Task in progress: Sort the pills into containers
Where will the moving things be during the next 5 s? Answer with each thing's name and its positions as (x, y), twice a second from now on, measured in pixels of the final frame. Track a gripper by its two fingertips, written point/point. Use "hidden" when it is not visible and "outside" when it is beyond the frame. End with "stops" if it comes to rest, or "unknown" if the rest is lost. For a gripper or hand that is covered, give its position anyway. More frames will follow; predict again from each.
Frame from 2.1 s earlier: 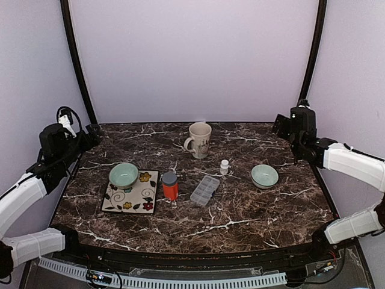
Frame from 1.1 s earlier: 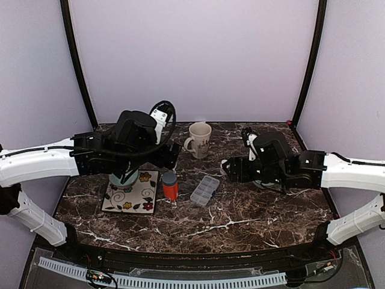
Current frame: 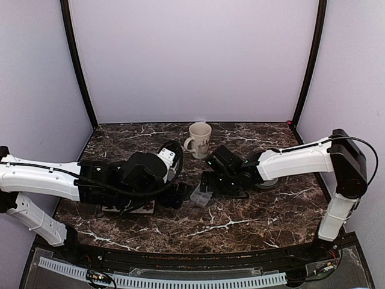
clear plastic pill organizer: (205, 190) (205, 190) (205, 190) (205, 190) (205, 190) (206, 191) (207, 191) (208, 192) (203, 185) (199, 184) (194, 183)
robot's left gripper: (168, 175)/(191, 188) (161, 174)/(183, 187) (155, 169)/(177, 184) (154, 168)/(174, 185) (153, 169)/(173, 186) (154, 169)/(174, 186) (153, 169)/(173, 186) (151, 176)/(173, 192) (159, 180)/(180, 194) (173, 182)/(193, 193) (179, 182)/(193, 186)
robot's right gripper: (201, 185)/(224, 189) (190, 176)/(213, 182) (195, 174)/(219, 181) (194, 174)/(218, 182) (200, 180)/(224, 188) (201, 181)/(224, 189) (202, 183)/(220, 189) (203, 185)/(220, 189) (194, 171)/(212, 173) (187, 170)/(205, 172) (182, 171)/(199, 172)

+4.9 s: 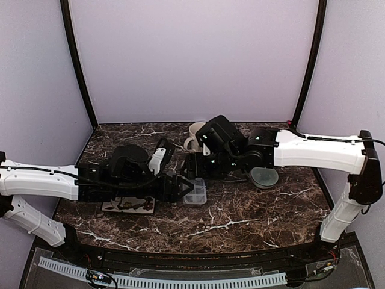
clear plastic pill organizer: (194, 184) (191, 181) (186, 174) (180, 165) (181, 161) (187, 159) (191, 157) (192, 157) (194, 157) stops
robot's left gripper: (178, 182)/(193, 187) (183, 184)/(190, 185) (182, 183)/(187, 183) (174, 172)/(179, 171) (178, 167)/(180, 166) (183, 164)/(183, 162) (185, 164)/(184, 163) (185, 163)/(185, 161) (187, 161)/(187, 160) (188, 164)/(188, 163) (183, 161)/(185, 159)
robot's right gripper: (182, 172)/(200, 173) (179, 169)/(197, 170) (178, 168)/(196, 169) (185, 162)/(210, 162) (194, 160)/(211, 161) (194, 159)/(204, 162) (195, 157)/(200, 160) (201, 164)/(202, 166) (204, 163)/(205, 164) (207, 166)/(208, 167) (216, 161)/(217, 162)

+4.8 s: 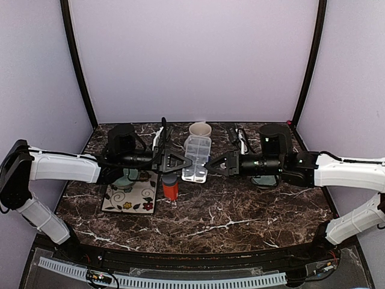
robot's right gripper: (208, 165)/(210, 166) (217, 161)/(220, 162) (214, 165)/(220, 166) (207, 164)/(213, 166) (206, 169)/(211, 170) (207, 170)/(211, 172) (209, 165)/(213, 166) (209, 165)/(213, 168) (206, 160)/(211, 163) (204, 164)/(210, 166) (207, 167)/(208, 167)

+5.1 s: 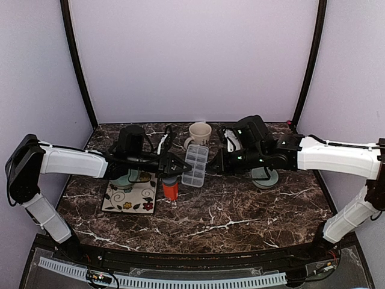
clear plastic pill organizer: (196, 166) (198, 171) (205, 176) (208, 180) (208, 182) (208, 183) (208, 184) (204, 184) stops
robot's left gripper: (189, 171)/(190, 169) (186, 174)/(193, 169) (184, 175)/(192, 170) (184, 172)/(193, 170) (188, 180)/(201, 186) (188, 178)/(204, 188) (193, 177)/(209, 189) (188, 176)/(200, 185) (184, 179)/(190, 184) (188, 177)/(190, 178) (189, 178)/(191, 179)
robot's right gripper: (208, 168)/(208, 168) (210, 171)/(210, 171) (217, 174)/(217, 174) (212, 179)/(212, 179) (204, 175)/(204, 176) (200, 173)/(200, 174) (201, 172)/(202, 172) (201, 172)/(201, 173) (197, 169)/(198, 169) (198, 167)/(202, 170) (203, 164)/(213, 172)

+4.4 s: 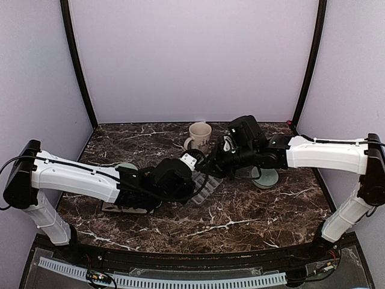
clear plastic pill organizer: (204, 186) (205, 186) (206, 185) (207, 185) (208, 185) stops
pale green bowl: (265, 176) (264, 174) (264, 171) (263, 168) (263, 166) (262, 163) (262, 160) (261, 158) (261, 154) (259, 147) (259, 146)
robot's left gripper: (188, 177)/(190, 178) (189, 178)/(191, 179) (192, 176)/(193, 177) (200, 181)/(202, 182) (204, 183)/(206, 184) (204, 183)/(205, 185) (201, 179)/(202, 180) (201, 176)/(202, 177) stops
robot's right gripper: (198, 167)/(201, 170) (202, 164)/(212, 172) (225, 175)/(232, 178) (249, 195)/(249, 195) (257, 195)/(257, 195) (261, 193)/(261, 193) (261, 190)/(262, 190) (259, 181)/(259, 181) (258, 169)/(258, 169) (256, 161)/(257, 161) (253, 160)/(260, 160)

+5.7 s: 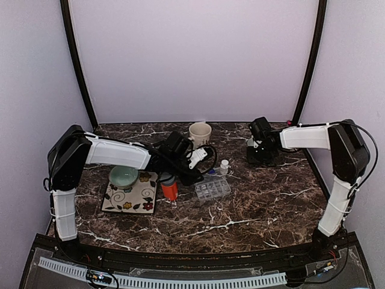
robot's left gripper: (197, 172)/(202, 179) (195, 168)/(202, 179) (192, 156)/(202, 166) (174, 115)/(192, 117) (143, 99)/(162, 91) (135, 100)/(153, 92) (124, 99)/(141, 91) (114, 103)/(131, 95) (111, 119)/(128, 113) (111, 122)/(128, 116) (113, 124)/(129, 117)
robot's right gripper: (250, 161)/(258, 161) (244, 158)/(253, 158) (244, 154)/(254, 154) (245, 148)/(255, 149) (226, 158)/(238, 155) (193, 154)/(208, 147) (167, 168)/(181, 158) (161, 175)/(176, 164) (160, 175)/(176, 164) (161, 178)/(177, 167) (163, 179)/(179, 168)

